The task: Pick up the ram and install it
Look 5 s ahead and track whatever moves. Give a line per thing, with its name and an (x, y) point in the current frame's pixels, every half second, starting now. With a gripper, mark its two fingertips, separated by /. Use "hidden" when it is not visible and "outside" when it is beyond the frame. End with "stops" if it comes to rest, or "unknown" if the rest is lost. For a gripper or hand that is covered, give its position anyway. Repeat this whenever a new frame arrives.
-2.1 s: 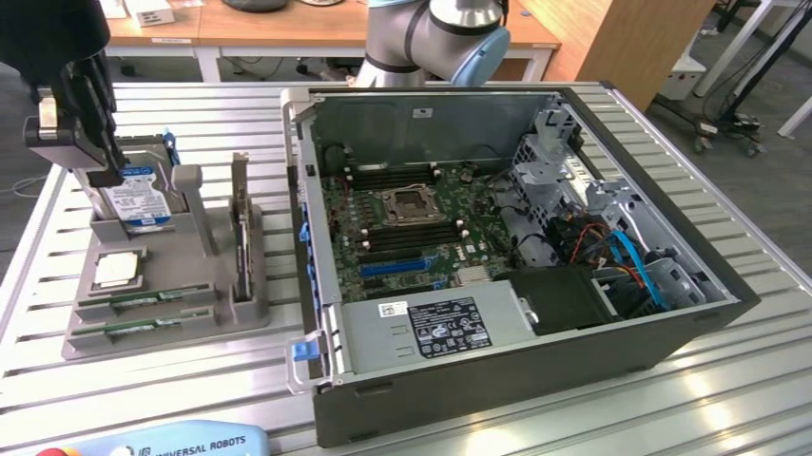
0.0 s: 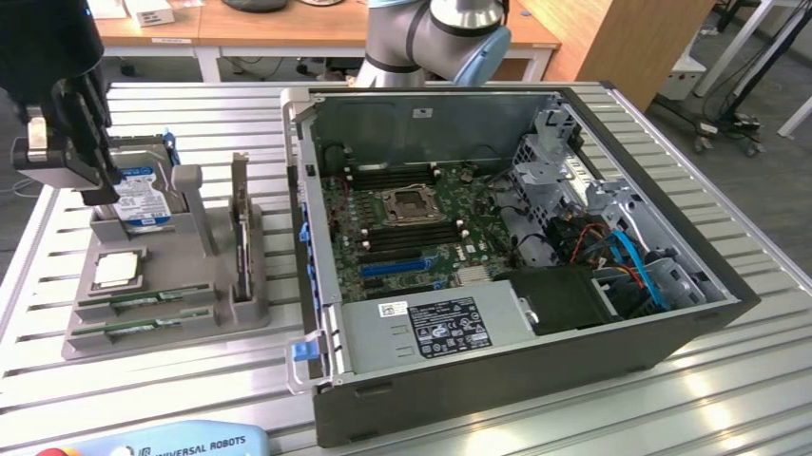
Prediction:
gripper: (107, 183)/(103, 199) (107, 184)/(103, 201) (111, 191)/(107, 207) (114, 198)/(111, 214) (118, 205)/(115, 221) (121, 211)/(119, 228) (125, 218)/(122, 234) (128, 224)/(125, 240) (131, 230)/(129, 246) (134, 235)/(132, 251) (134, 236)/(132, 252)

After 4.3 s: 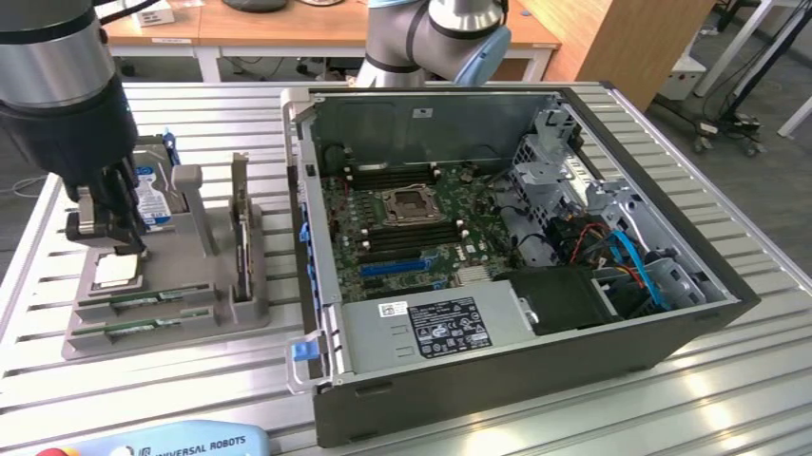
gripper: (133, 233)/(131, 249) (134, 236)/(132, 252) (133, 239)/(131, 256) (131, 250)/(129, 267) (131, 253)/(128, 270) (132, 255)/(130, 272) (135, 261)/(133, 278) (138, 266)/(136, 283) (140, 271)/(138, 288) (140, 273)/(138, 290) (140, 278)/(138, 295)

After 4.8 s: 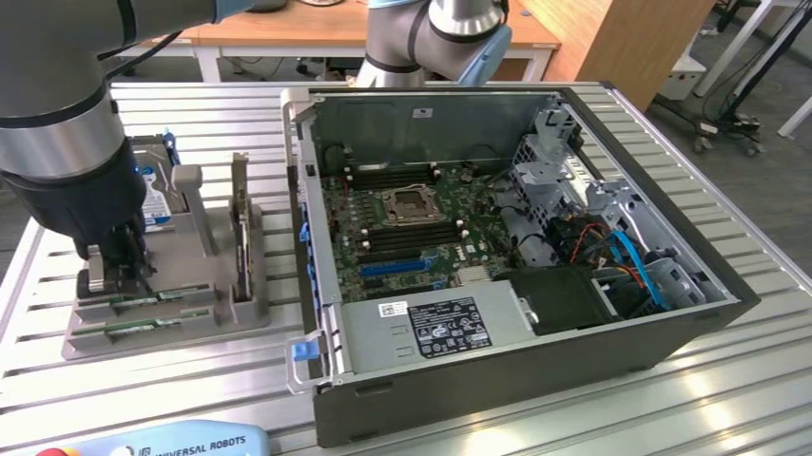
gripper: (140, 277)/(137, 294) (140, 280)/(138, 298) (142, 283)/(140, 300) (142, 284)/(140, 301) (142, 285)/(140, 302) (143, 286)/(141, 303) (145, 289)/(143, 306) (146, 291)/(145, 308) (148, 295)/(146, 311) (150, 297)/(148, 314) (152, 301)/(151, 318)

